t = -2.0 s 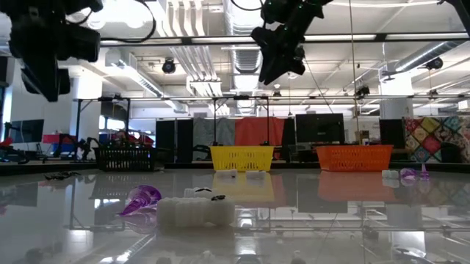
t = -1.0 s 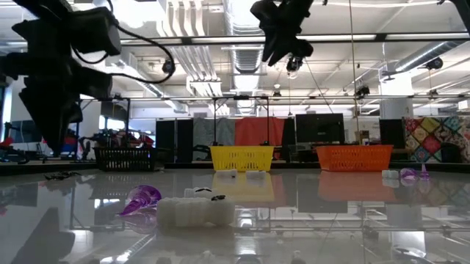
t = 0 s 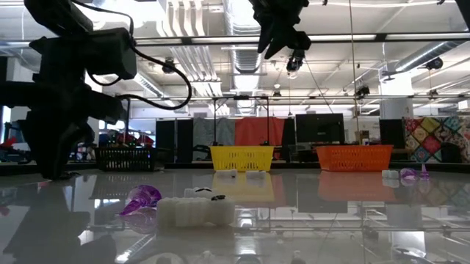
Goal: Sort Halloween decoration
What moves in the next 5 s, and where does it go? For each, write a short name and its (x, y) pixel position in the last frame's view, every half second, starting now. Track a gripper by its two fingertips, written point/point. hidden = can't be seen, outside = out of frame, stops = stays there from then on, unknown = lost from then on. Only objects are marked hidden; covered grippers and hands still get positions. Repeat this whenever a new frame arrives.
black toy spider: (58, 177) (76, 177) (79, 177) (85, 163) (127, 129) (170, 111) hidden (189, 172) stops
robot's left gripper: (54, 182)/(48, 181) (65, 189)/(61, 190) (66, 188)/(66, 188) (78, 165)/(78, 165) (118, 132)/(118, 132) (165, 112)/(165, 112) (199, 107)/(199, 107) (195, 119)/(195, 119) (175, 137)/(175, 134) (191, 146)/(191, 143) (190, 154)/(190, 152)
robot's right gripper: (260, 53)/(265, 58) (260, 53)/(265, 57) (260, 52)/(265, 57) (261, 52)/(266, 57) (262, 52)/(266, 57) (268, 46)/(273, 50) (273, 52)/(278, 55) (278, 55)/(282, 58) (279, 54)/(285, 58) stops

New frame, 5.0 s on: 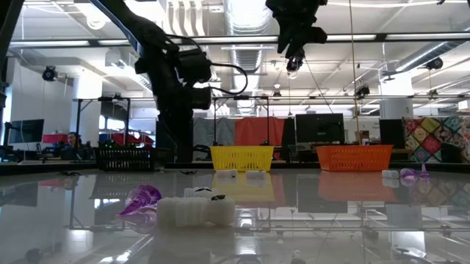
black toy spider: (189, 172) (189, 172) (188, 172) (176, 165) (188, 133) (220, 116) (230, 123) hidden hidden hidden hidden
robot's left gripper: (190, 154)/(190, 152) (186, 170)/(187, 168) (182, 182)/(183, 181) (174, 173)/(174, 173) (185, 138)/(185, 138) (214, 115)/(214, 115) (227, 125)/(227, 125) (224, 137)/(224, 137) (218, 134)/(218, 132) (201, 98)/(200, 94) (180, 73)/(179, 68)
robot's right gripper: (280, 54)/(286, 58) (280, 54)/(286, 58) (280, 54)/(286, 58) (280, 54)/(286, 58) (280, 54)/(286, 58) (283, 55)/(288, 59) (284, 55)/(289, 59) (287, 56)/(292, 60) (291, 57)/(296, 61) (325, 57)/(330, 59) (367, 72)/(375, 73)

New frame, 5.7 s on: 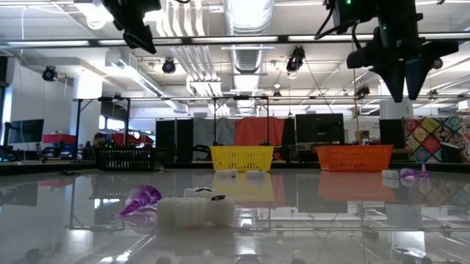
translucent purple plastic toy: (424, 173) (424, 173) (424, 173) (424, 173) (424, 173) (423, 174) (409, 165) (374, 144) (356, 139) stops
robot's left gripper: (154, 52)/(152, 47) (142, 60)/(139, 54) (142, 54)/(139, 49) (141, 56)/(138, 50) (141, 56)/(138, 50) (142, 56)/(139, 50) (142, 56)/(139, 50) (142, 56)/(140, 50) (147, 60)/(148, 56) (146, 61)/(148, 56) (149, 60)/(151, 56)
robot's right gripper: (401, 101)/(413, 99) (387, 116)/(400, 116) (395, 133)/(410, 133) (411, 149)/(428, 148) (420, 167)/(438, 166) (421, 172)/(430, 172) (422, 170)/(422, 170) (369, 139)/(369, 139) (357, 139)/(357, 139) (352, 140)/(352, 140) (359, 142)/(359, 142)

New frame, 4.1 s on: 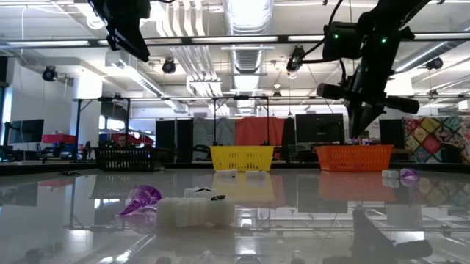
translucent purple plastic toy: (354, 139) (356, 140) (358, 142) (361, 144) (362, 146) hidden hidden hidden hidden hidden hidden
robot's left gripper: (147, 60)/(148, 56) (146, 61)/(148, 56) (150, 62)/(152, 58) (153, 71)/(156, 67) (153, 71)/(156, 67) (151, 72)/(153, 68) (147, 65)/(148, 58) (136, 58)/(137, 48) (108, 46)/(106, 34) (91, 29)/(85, 17) (88, 26)/(81, 14)
robot's right gripper: (354, 139)/(354, 139) (354, 140)/(354, 140) (360, 142)/(360, 142) (361, 145)/(361, 145) (361, 146)/(361, 146) (356, 145)/(362, 145) (333, 120)/(340, 121) (325, 103)/(331, 105) (316, 96)/(323, 98) (309, 79)/(317, 84) (282, 78)/(292, 86)

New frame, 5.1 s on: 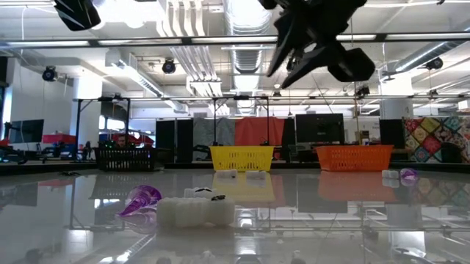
white plastic vampire teeth: (201, 195) (201, 195) (201, 195) (201, 195) (199, 190) (197, 183) (195, 177) (163, 132) (152, 119) (144, 116) (154, 115)
robot's left gripper: (86, 26)/(79, 14) (85, 25)/(78, 13) (85, 24)/(78, 13) (85, 25)/(78, 13) (84, 24)/(77, 13) (83, 24)/(76, 12) (80, 20)/(72, 7) (78, 18)/(70, 6) (72, 17)/(64, 5) stops
robot's right gripper: (271, 76)/(281, 85) (225, 54)/(244, 71) (225, 126)/(255, 145) (187, 159)/(222, 180) (188, 200)/(216, 213) (197, 199)/(198, 200) (197, 161)/(197, 161) (168, 118)/(168, 118) (162, 106)/(162, 106) (153, 108)/(153, 108) (158, 108)/(158, 108)

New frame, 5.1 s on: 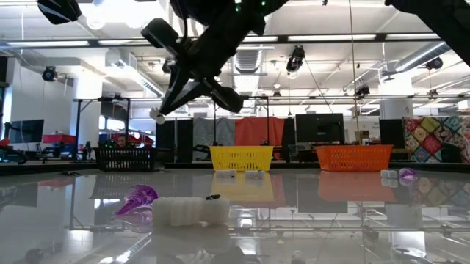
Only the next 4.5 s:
robot's left gripper: (74, 20)/(67, 9) (79, 25)/(75, 16) (82, 28)/(80, 20) (87, 28)/(86, 21) (91, 27)/(91, 21) (94, 33)/(94, 27) (98, 42)/(98, 36) (92, 46)/(90, 40) (83, 43)/(79, 36) (58, 32)/(51, 20)
robot's right gripper: (161, 111)/(162, 111) (164, 108)/(164, 108) (164, 107)/(164, 107) (160, 115)/(160, 115) (154, 111)/(154, 111) (159, 86)/(159, 87) (197, 93)/(200, 99) (248, 94)/(251, 99) (252, 65)/(257, 71) (258, 34)/(263, 41)

